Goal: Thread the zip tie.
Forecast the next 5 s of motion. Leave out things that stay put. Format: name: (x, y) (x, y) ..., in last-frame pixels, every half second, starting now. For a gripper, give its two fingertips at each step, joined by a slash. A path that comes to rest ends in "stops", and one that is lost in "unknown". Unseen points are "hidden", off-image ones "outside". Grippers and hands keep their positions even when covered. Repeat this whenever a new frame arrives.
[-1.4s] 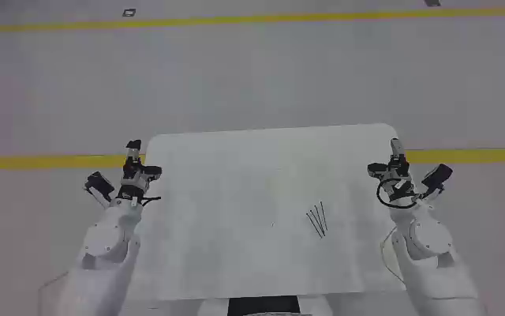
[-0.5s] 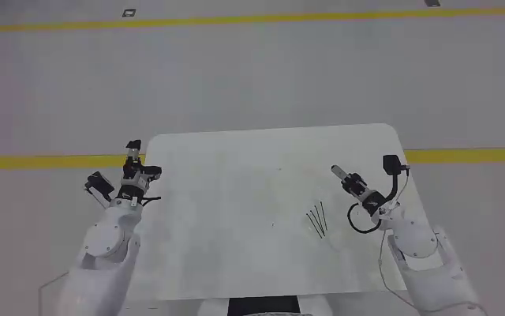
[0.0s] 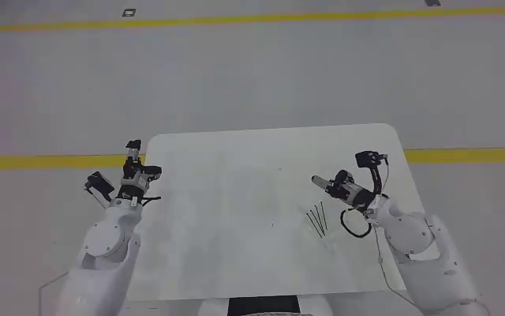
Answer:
right gripper: (313, 179)/(340, 175) (313, 196)/(340, 183) (312, 213)/(341, 192) (312, 226)/(339, 199) (306, 228)/(331, 202) (299, 226)/(323, 202) (304, 237)/(325, 210) (304, 240)/(325, 213) (303, 241)/(324, 214) (304, 241)/(323, 215) (306, 237)/(321, 216)

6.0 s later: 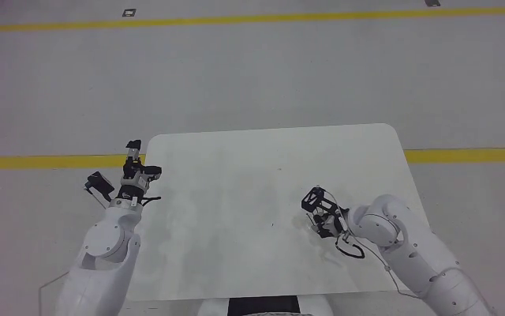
black zip tie: (314, 226) (314, 226) (314, 226) (314, 226) (314, 225) (313, 225) (314, 220) (313, 215) (312, 210) (312, 195) (315, 190)
left gripper: (135, 142)/(159, 171) (135, 142)/(159, 171) (135, 142)/(159, 171) (135, 142)/(159, 171) (135, 142)/(159, 171) (135, 142)/(159, 171) (135, 142)/(159, 171) (135, 142)/(159, 171) (141, 143)/(165, 172) (174, 151)/(194, 176) (227, 169)/(234, 190)
right gripper: (312, 228)/(317, 220) (310, 226)/(315, 220) (310, 225)/(314, 220) (310, 225)/(314, 220) (310, 224)/(313, 219) (310, 222)/(313, 218) (312, 215)/(313, 215) (312, 209)/(314, 212) (312, 204)/(313, 208) (312, 193)/(315, 194) (315, 188)/(317, 190)

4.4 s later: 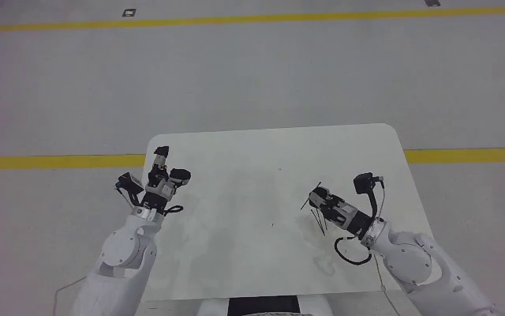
black zip tie: (311, 196) (314, 191) (318, 186) (314, 184) (308, 183) (303, 184) (301, 185) (301, 187) (300, 189) stops
left gripper: (163, 148)/(186, 174) (216, 166)/(226, 187) (269, 184)/(267, 200) (285, 191)/(281, 207) (292, 196)/(290, 211) (298, 200)/(297, 217) (301, 202)/(300, 219) (299, 199)/(298, 215) (295, 194)/(295, 211) (294, 192)/(293, 207) (295, 194)/(295, 205)
right gripper: (311, 194)/(314, 195) (314, 189)/(317, 191) (318, 183)/(319, 187) (314, 182)/(315, 186) (308, 181)/(309, 184) (303, 182)/(303, 186) (302, 183)/(302, 187) (302, 184)/(302, 188) (301, 188)/(301, 192) stops

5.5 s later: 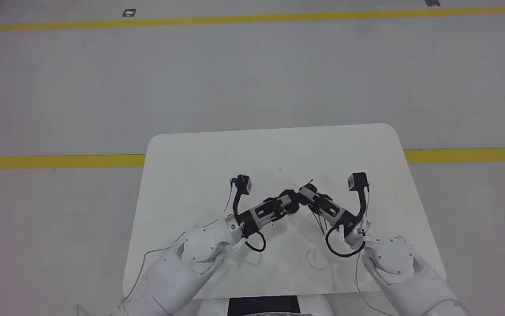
black zip tie: (300, 191) (300, 192) (300, 192) (299, 192) (295, 196) (288, 206) (285, 210) (284, 222) (285, 226) (292, 223) (299, 220)
left gripper: (296, 196)/(296, 202) (295, 196)/(296, 203) (294, 197)/(295, 203) (293, 197)/(294, 202) (289, 198)/(290, 204) (279, 208)/(280, 213) (276, 213)/(276, 218) (273, 225)/(273, 228) (274, 228)/(274, 231) (282, 224)/(282, 228) (290, 222)/(290, 226)
right gripper: (301, 189)/(301, 193) (301, 189)/(301, 193) (301, 190)/(301, 194) (302, 189)/(302, 194) (311, 188)/(308, 198) (325, 202)/(313, 212) (333, 205)/(312, 218) (327, 208)/(306, 225) (326, 208)/(305, 227) (327, 207)/(309, 224) (323, 209)/(311, 220)

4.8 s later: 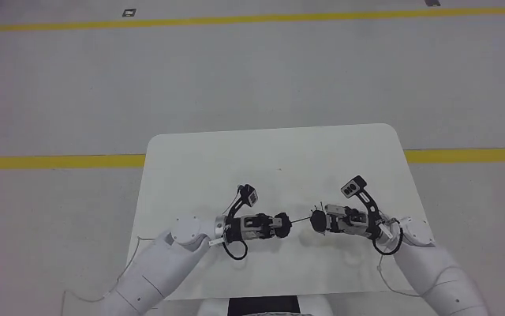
black zip tie: (299, 220) (299, 220) (299, 220) (299, 220) (299, 220) (297, 220) (294, 220) (293, 221) (291, 221) (289, 222) (287, 223)
right gripper: (325, 208)/(312, 220) (321, 210)/(311, 220) (316, 212)/(311, 219) (314, 213)/(312, 219) (313, 214)/(313, 219) (310, 214)/(311, 219) (307, 215)/(308, 219) (306, 216)/(306, 220) (304, 216)/(304, 221) (302, 218)/(302, 223) (301, 221)/(300, 224)

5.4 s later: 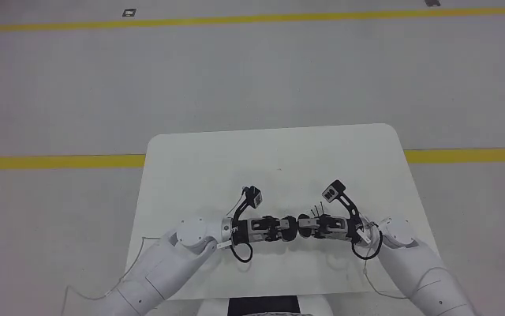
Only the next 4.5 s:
right gripper: (299, 223)/(298, 226) (299, 223)/(298, 226) (299, 223)/(298, 226) (299, 223)/(298, 227) (300, 224)/(299, 227) (299, 224)/(299, 227) (298, 226)/(298, 228) (325, 203)/(310, 218) (335, 190)/(314, 213) (336, 189)/(314, 212)

